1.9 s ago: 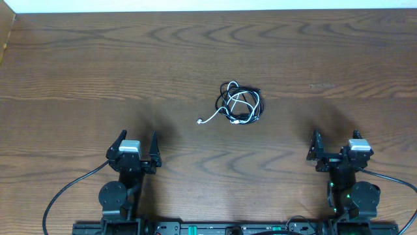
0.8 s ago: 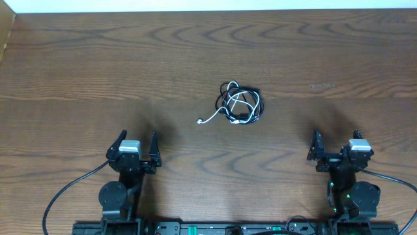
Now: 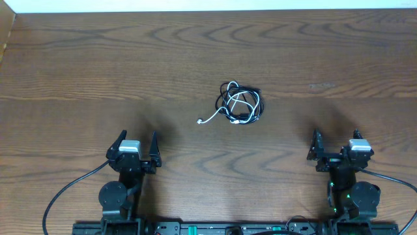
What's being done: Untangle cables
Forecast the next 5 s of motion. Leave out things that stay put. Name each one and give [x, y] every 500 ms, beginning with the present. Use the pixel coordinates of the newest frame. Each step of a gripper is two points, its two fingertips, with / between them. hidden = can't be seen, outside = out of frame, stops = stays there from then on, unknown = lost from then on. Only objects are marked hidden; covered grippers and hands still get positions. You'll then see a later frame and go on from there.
black cable: [240, 104] [240, 104] [240, 104] [240, 104] [240, 104] [240, 104] [240, 104] [239, 105] [237, 106] [228, 119] [235, 118]
robot's left gripper: [127, 132]/[155, 134] [127, 131]/[155, 134] [132, 133]/[159, 135] [135, 117]/[162, 120] [140, 101]/[166, 101] [151, 89]/[172, 87] [152, 89]/[172, 87] [152, 89]/[172, 86] [168, 83]/[184, 83] [197, 76]/[215, 83] [203, 69]/[223, 74]
robot's right gripper: [316, 130]/[352, 130] [306, 132]/[341, 128] [301, 133]/[336, 126] [297, 114]/[330, 105] [284, 87]/[312, 81] [256, 77]/[276, 77] [249, 97]/[260, 100] [249, 109]/[249, 109] [233, 87]/[233, 87] [231, 86]/[231, 86] [238, 84]/[238, 84]

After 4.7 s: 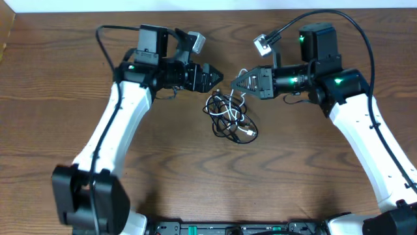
black cable: [229, 118] [238, 118] [250, 109] stops
white cable: [232, 108] [241, 108] [258, 105] stops
robot's left gripper: [202, 71]/[222, 77] [203, 68]/[223, 73] [203, 68]/[222, 73] [203, 69]/[222, 73] [203, 69]/[222, 73] [202, 70]/[221, 74] [202, 70]/[221, 74] [202, 70]/[221, 74] [202, 68]/[221, 72] [190, 62]/[213, 66] [189, 64]/[212, 65]
robot's right gripper: [232, 85]/[232, 85] [243, 90]/[243, 90] [264, 94]/[273, 94] [251, 101]/[278, 104] stops

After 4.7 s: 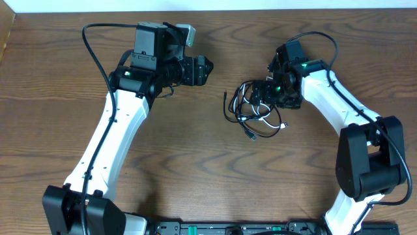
black cable: [251, 110] [251, 110] [251, 110] [252, 110] [254, 110] [236, 98] [237, 97] [243, 95] [258, 91] [250, 91] [243, 93]
white cable: [260, 104] [260, 104] [260, 104] [261, 103] [263, 103] [245, 95] [243, 92] [253, 90] [279, 101] [282, 99] [273, 101]
robot's left gripper: [189, 62]/[212, 66] [188, 63]/[211, 63] [186, 78]/[209, 78] [221, 91]/[240, 95] [236, 109]/[250, 113] [237, 96]/[238, 96] [234, 73]/[236, 73] [237, 70]/[238, 70] [216, 59]/[217, 59] [193, 60]/[194, 60] [190, 60]/[191, 60]
robot's right gripper: [251, 101]/[278, 104] [251, 101]/[278, 104] [256, 86]/[274, 89] [289, 65]/[308, 71] [291, 68]/[308, 72] [290, 69]/[302, 72] [255, 79]/[271, 78] [253, 86]/[266, 90] [288, 97]/[298, 100] [293, 97]/[298, 98] [268, 93]/[296, 99]

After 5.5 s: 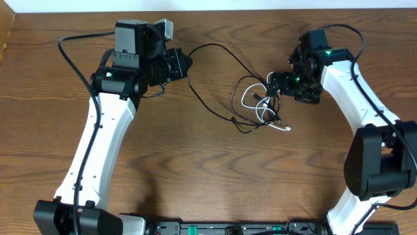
black cable: [237, 95] [237, 95] [237, 95] [237, 95] [236, 95] [235, 94] [235, 94] [235, 95] [240, 96] [246, 98] [237, 90]
white cable: [263, 104] [263, 104] [263, 104] [263, 104] [263, 104] [262, 104] [262, 104] [262, 104] [266, 104] [271, 103] [260, 97]
robot's left gripper: [190, 61]/[190, 61] [190, 60]/[191, 60] [190, 60]/[191, 60] [189, 60]/[190, 60] [187, 60]/[188, 60] [187, 59]/[188, 59] [187, 59]/[188, 59] [187, 61]/[188, 60] [207, 75]/[208, 75] stops
robot's right gripper: [268, 93]/[296, 99] [268, 93]/[296, 99] [268, 93]/[296, 99] [268, 93]/[296, 99] [268, 93]/[296, 99] [268, 93]/[296, 99] [268, 93]/[296, 99] [268, 93]/[296, 99] [268, 93]/[296, 98] [273, 103]/[284, 105] [265, 80]/[265, 80]

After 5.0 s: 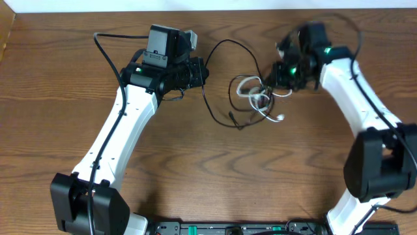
black cable: [237, 90] [248, 79] [248, 78] [255, 90] [259, 91] [259, 91] [259, 92] [259, 93] [262, 92] [253, 80] [222, 74]
white cable: [260, 97] [258, 93] [258, 87] [265, 105] [265, 105] [265, 105] [265, 107] [266, 107] [265, 106] [254, 90] [227, 84]
robot's left gripper: [206, 73]/[207, 72] [205, 75]/[212, 73] [198, 73]/[222, 70] [232, 70]/[253, 77] [250, 94]/[263, 106] [272, 95]/[278, 108] [268, 94]/[269, 95] [259, 98]/[263, 110] [279, 111]/[279, 121] [252, 51]/[253, 52] [218, 16]/[219, 16]
robot's right gripper: [265, 80]/[265, 80] [272, 37]/[272, 37] outside outside [306, 6]/[306, 6] [304, 10]/[304, 10] [304, 13]/[304, 13] [305, 16]/[305, 16] [305, 16]/[305, 16] [318, 13]/[319, 13] [323, 21]/[324, 21]

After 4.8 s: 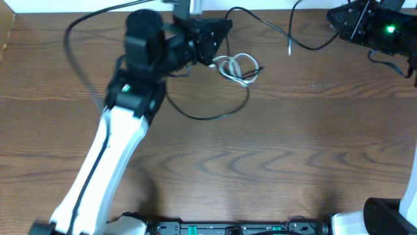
black cable: [238, 62] [198, 92] [189, 106] [192, 97] [192, 95] [190, 95] [191, 96] [191, 98] [206, 87] [253, 82] [247, 89]
white cable: [237, 68] [212, 108] [205, 118] [208, 112] [209, 108] [209, 106] [209, 107] [209, 109] [217, 103] [271, 83] [264, 98]
robot's left gripper: [228, 21]/[229, 22] [211, 17]/[212, 17] [206, 30]/[207, 30] [208, 19]/[209, 19] [199, 8]/[200, 7] [195, 19]/[195, 18] [198, 26]/[198, 25] [199, 27]/[200, 26] [193, 57]/[203, 46] [190, 67]/[205, 62] [210, 80]/[227, 75]
robot's right gripper: [327, 14]/[329, 15] [310, 35]/[316, 37] [274, 63]/[296, 59] [211, 51]/[225, 40] [207, 40]/[217, 28] [208, 43]/[214, 32] [199, 48]/[206, 39] [193, 48]/[197, 44] [249, 34]/[249, 34] outside outside

